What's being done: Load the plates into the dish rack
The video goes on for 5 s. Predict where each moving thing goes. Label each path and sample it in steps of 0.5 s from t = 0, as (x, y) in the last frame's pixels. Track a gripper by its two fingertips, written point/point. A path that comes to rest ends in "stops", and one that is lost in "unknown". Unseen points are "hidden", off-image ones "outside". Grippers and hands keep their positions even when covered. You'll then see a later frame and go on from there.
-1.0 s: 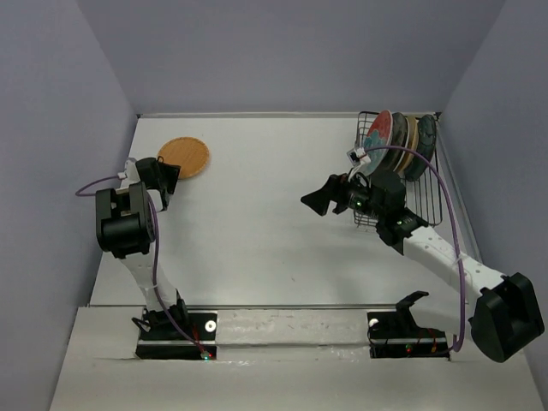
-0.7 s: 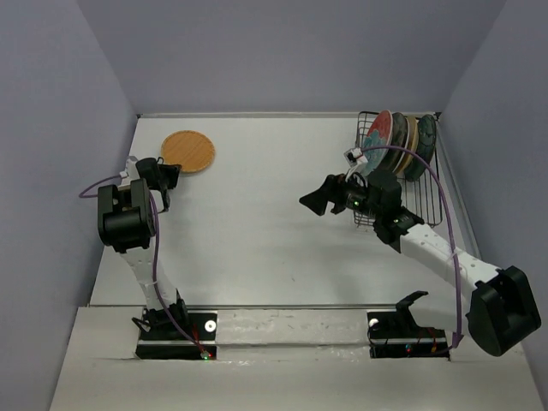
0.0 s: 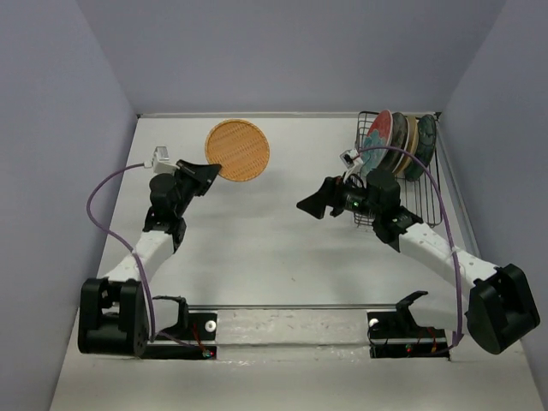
orange woven plate: (237, 150) (255, 188) (267, 205) (283, 199) (344, 122) hidden hidden hidden (415, 152) stops
robot's left gripper: (217, 165)/(217, 165) (232, 195)/(232, 195) (241, 205)/(242, 205) (238, 203)/(255, 214) (226, 200)/(247, 210) (228, 202)/(249, 214) stops
robot's right gripper: (297, 204)/(311, 198) (288, 195)/(301, 189) (282, 203)/(293, 198) (283, 208)/(283, 208) (378, 114)/(378, 114) (439, 106)/(440, 106) (447, 115)/(448, 115) (436, 128)/(437, 128) (430, 141)/(431, 141) (425, 152)/(429, 153) (421, 142)/(435, 146)

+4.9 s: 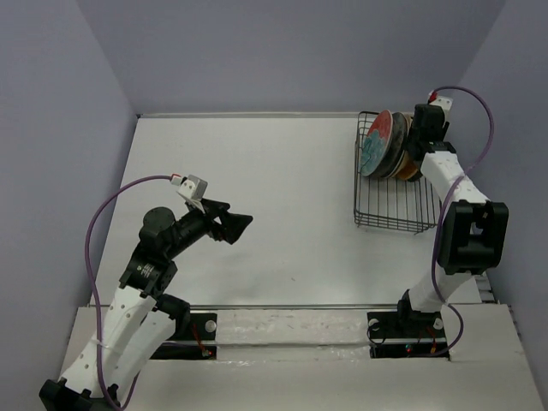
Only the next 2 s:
robot's left gripper: (230, 204)/(251, 216) (230, 204)/(251, 215) (215, 198)/(240, 205) (199, 189)/(226, 194) unknown
robot's right gripper: (421, 143)/(435, 147) (421, 114)/(450, 128) (384, 142)/(404, 149) (366, 188)/(376, 181) unknown

